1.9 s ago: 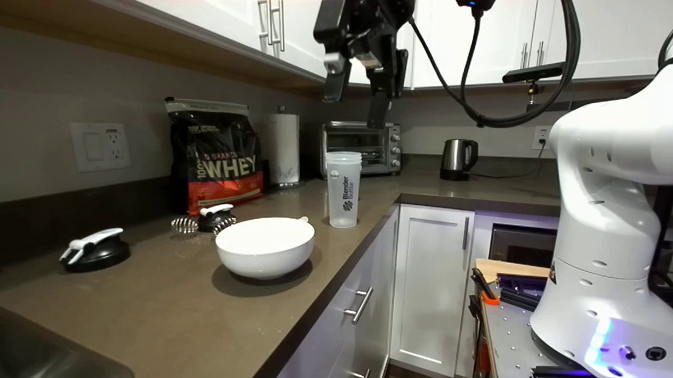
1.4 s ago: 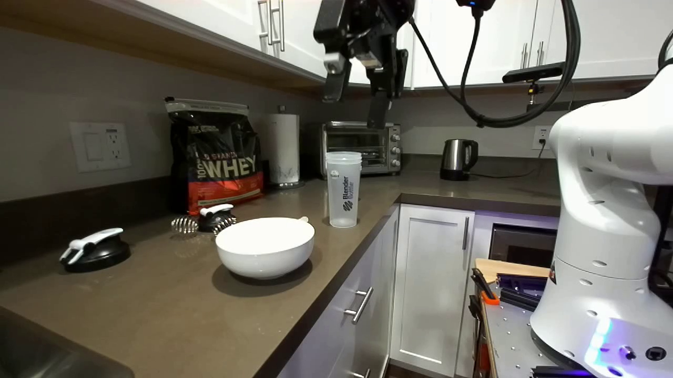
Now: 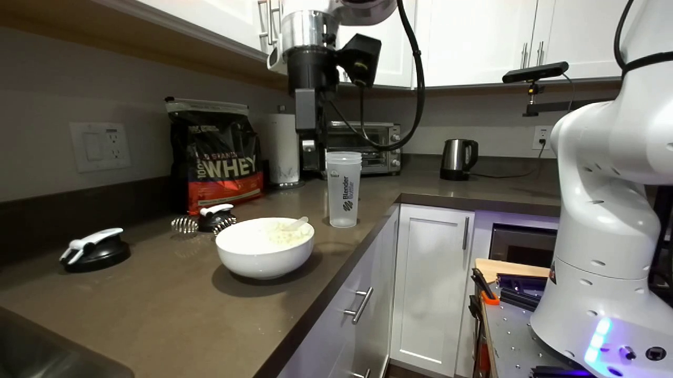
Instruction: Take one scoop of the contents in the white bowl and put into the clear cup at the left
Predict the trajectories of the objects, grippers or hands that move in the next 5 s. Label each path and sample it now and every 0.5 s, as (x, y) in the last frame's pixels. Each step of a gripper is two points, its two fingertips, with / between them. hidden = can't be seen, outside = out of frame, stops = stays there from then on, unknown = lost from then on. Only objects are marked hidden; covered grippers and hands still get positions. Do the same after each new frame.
gripper: (320, 171)/(311, 170) (322, 188)/(318, 195) (317, 202)/(314, 211) (317, 203)/(314, 212) (315, 204)/(314, 213) (306, 207)/(307, 217) (303, 214)/(305, 224) (301, 219)/(302, 226) (301, 221)/(301, 228) stops

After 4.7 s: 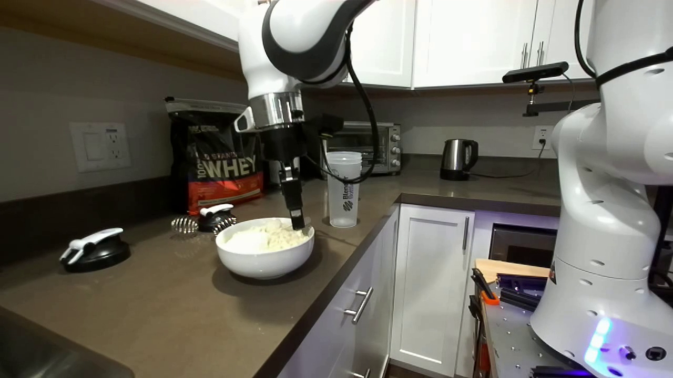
translucent plastic scoop: (282, 230) (280, 226) (280, 225) (280, 226) (280, 226) (280, 226) (279, 225) (279, 223) (278, 222) (276, 219) (274, 216)
gripper: (299, 224)/(299, 228) (298, 223)/(298, 225) (294, 215)/(295, 219) (293, 212)/(295, 220) (296, 214)/(297, 220) (301, 216)/(303, 223) (304, 221)/(304, 221) (305, 220)/(305, 220) (304, 216)/(305, 216) (302, 212)/(302, 213) (303, 205)/(303, 206)

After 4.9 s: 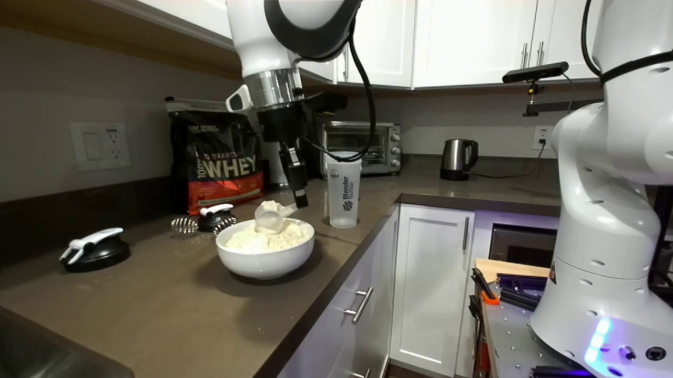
translucent plastic scoop: (274, 216) (273, 213) (271, 210) (270, 206) (270, 204) (272, 209) (270, 198) (270, 193) (274, 195) (267, 173) (263, 157)
gripper: (302, 206)/(303, 207) (305, 203)/(305, 203) (305, 200)/(305, 201) (298, 197)/(299, 198) (298, 194)/(298, 195) (301, 200)/(301, 201) (293, 174)/(293, 175) (305, 190)/(305, 191) (301, 183)/(302, 184) (287, 142)/(288, 143) (295, 151)/(295, 152)

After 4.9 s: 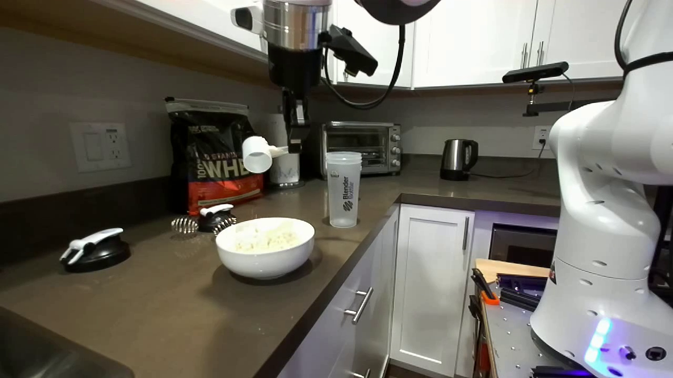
translucent plastic scoop: (262, 154) (270, 171) (275, 193) (275, 208) (275, 217) (277, 227) (279, 237) stops
gripper: (293, 149)/(293, 150) (302, 165)/(303, 166) (304, 185)/(304, 186) (305, 201)/(305, 202) (300, 203)/(301, 205) (302, 208)/(302, 209) (307, 224)/(307, 225) (307, 228)/(308, 230) stops

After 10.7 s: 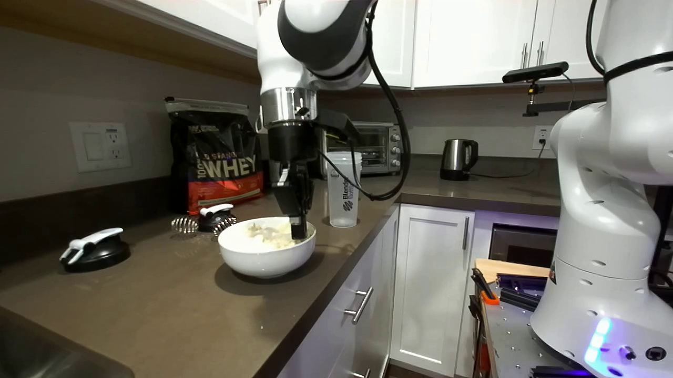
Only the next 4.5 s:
translucent plastic scoop: (271, 238) (271, 237) (268, 233) (268, 226) (272, 212) (274, 188) (277, 164) (282, 142) (299, 128) (316, 124)
gripper: (301, 238)/(300, 239) (301, 236)/(300, 236) (298, 229)/(298, 229) (302, 222)/(302, 222) (307, 205)/(307, 205) (309, 182)/(308, 182) (307, 155)/(307, 154) (315, 139)/(314, 139) (330, 123)/(330, 122) (345, 119)/(344, 119)

